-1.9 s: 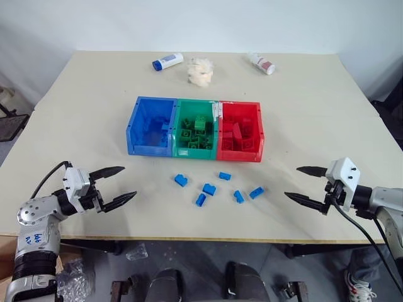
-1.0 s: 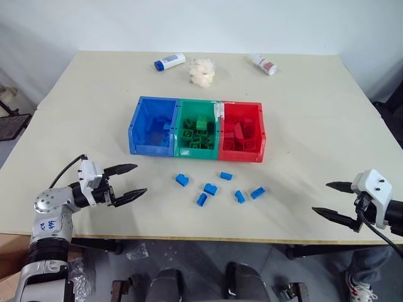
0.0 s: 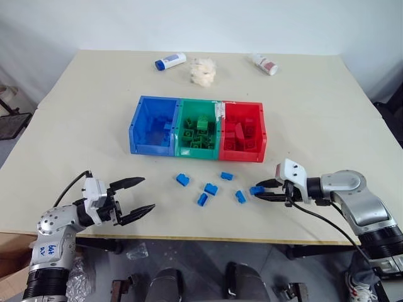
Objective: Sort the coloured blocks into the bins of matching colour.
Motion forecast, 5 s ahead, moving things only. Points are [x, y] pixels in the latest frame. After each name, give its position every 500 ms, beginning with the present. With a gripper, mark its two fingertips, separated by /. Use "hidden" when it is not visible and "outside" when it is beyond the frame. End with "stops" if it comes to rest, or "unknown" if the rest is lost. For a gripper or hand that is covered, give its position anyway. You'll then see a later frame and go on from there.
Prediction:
blue block: [257, 190] [244, 172] [171, 130] [161, 132] [151, 134] [146, 135] [145, 135] [145, 135] [143, 135] [142, 135] [146, 135]
blue block: [241, 197] [239, 196] [234, 196] [235, 196] [236, 196] [231, 190] [221, 176] [211, 162] [165, 141] [144, 131] [147, 130]
left gripper: [145, 179]/[156, 204] [149, 175]/[158, 201] [156, 169]/[166, 196] [156, 169]/[165, 195] [156, 168]/[165, 194] [156, 170]/[164, 196] [155, 175]/[163, 203] [154, 181]/[161, 209] [154, 179]/[162, 207] stops
right gripper: [256, 185]/[254, 195] [246, 169]/[241, 177] [174, 128]/[169, 137] [212, 151]/[207, 167] [251, 174]/[244, 198] [258, 179]/[251, 204] [234, 167]/[228, 186] [210, 156]/[205, 168] [177, 120]/[162, 139] [191, 135]/[186, 164] [268, 172]/[259, 197]

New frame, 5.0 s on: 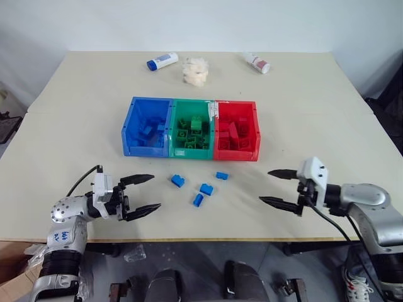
blue block: [146, 135] [146, 135] [146, 135] [141, 136] [139, 136] [139, 136] [142, 135] [144, 135] [143, 135] [138, 136] [138, 136]
blue block: [147, 130] [147, 130] [147, 130] [142, 131] [141, 132] [140, 132] [143, 131] [145, 130] [144, 131] [140, 132] [139, 132]
blue block: [222, 176] [222, 176] [222, 176] [197, 150] [154, 141] [144, 141] [147, 140] [148, 140] [147, 140] [143, 141] [142, 140]
blue block: [207, 189] [207, 189] [207, 189] [203, 189] [201, 189] [201, 189] [203, 189] [204, 189] [194, 172] [175, 145] [154, 129]
left gripper: [155, 176]/[161, 204] [157, 171]/[164, 198] [154, 178]/[161, 207] [152, 179]/[159, 208] [151, 178]/[159, 206] [155, 176]/[162, 204] [157, 176]/[163, 204] [157, 179]/[163, 207] [156, 182]/[163, 211] stops
right gripper: [268, 172]/[259, 197] [243, 168]/[234, 192] [226, 172]/[222, 182] [198, 148]/[196, 156] [159, 106]/[145, 126] [205, 147]/[197, 173] [258, 175]/[253, 201] [226, 173]/[221, 198] [197, 159]/[192, 180] [174, 137]/[170, 150] [165, 125]/[157, 145]

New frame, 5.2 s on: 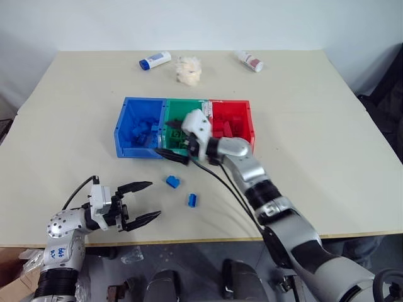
blue block: [139, 136] [141, 136] [144, 135] [147, 134] [150, 133] [150, 133] hidden hidden [151, 133] stops
blue block: [140, 132] [142, 131] [145, 131] [148, 131] [151, 130] stops
blue block: [142, 140] [144, 140] [146, 140] [149, 139] [152, 138] stops
blue block: [144, 126] [147, 125] [149, 125] [152, 124] [156, 124] stops
blue block: [192, 200] [193, 200] [195, 199] [196, 199] [200, 199] [196, 186] [149, 124] [152, 132] stops
blue block: [173, 182] [174, 181] [176, 181] [178, 180] [181, 179] hidden [181, 180] [181, 180] [181, 180] [181, 180] [181, 176]
left gripper: [152, 182]/[161, 211] [157, 179]/[164, 208] [167, 182]/[173, 213] [186, 185]/[190, 218] [202, 188]/[204, 214] [199, 179]/[201, 192] [148, 115]/[161, 127] [134, 149]/[146, 171] [130, 183]/[138, 211] [161, 175]/[169, 196] [180, 170]/[185, 182]
right gripper: [164, 123]/[154, 149] [233, 167]/[230, 195] [253, 176]/[251, 204] [250, 176]/[247, 203] [255, 181]/[248, 208] [257, 179]/[250, 205] [259, 171]/[252, 197] [257, 170]/[252, 197] [255, 170]/[252, 198] [255, 173]/[251, 200] [255, 174]/[250, 202]

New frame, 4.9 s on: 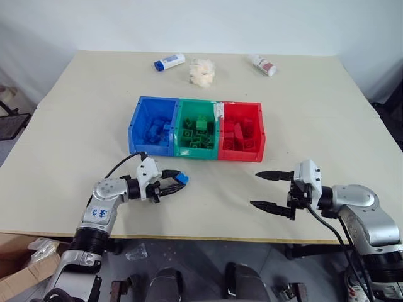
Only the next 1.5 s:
blue block: [182, 179] [173, 160] [154, 125] [152, 125]
left gripper: [181, 172]/[186, 184] [172, 153]/[179, 166] [143, 121]/[160, 141] [125, 148]/[141, 169]
right gripper: [255, 174]/[250, 202] [255, 171]/[249, 198] [255, 161]/[249, 188] [261, 156]/[256, 183]

